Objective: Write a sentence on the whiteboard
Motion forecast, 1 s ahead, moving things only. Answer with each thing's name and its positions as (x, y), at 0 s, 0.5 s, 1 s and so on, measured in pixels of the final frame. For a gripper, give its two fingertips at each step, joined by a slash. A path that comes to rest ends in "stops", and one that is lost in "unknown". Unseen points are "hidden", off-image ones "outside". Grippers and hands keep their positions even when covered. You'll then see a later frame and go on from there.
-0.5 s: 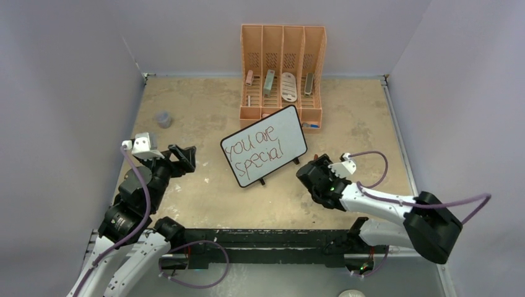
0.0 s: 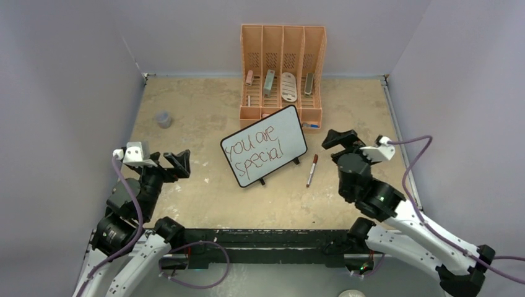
robot's right gripper: (332, 130)/(351, 146) (377, 130)/(397, 146) (367, 132)/(390, 145)

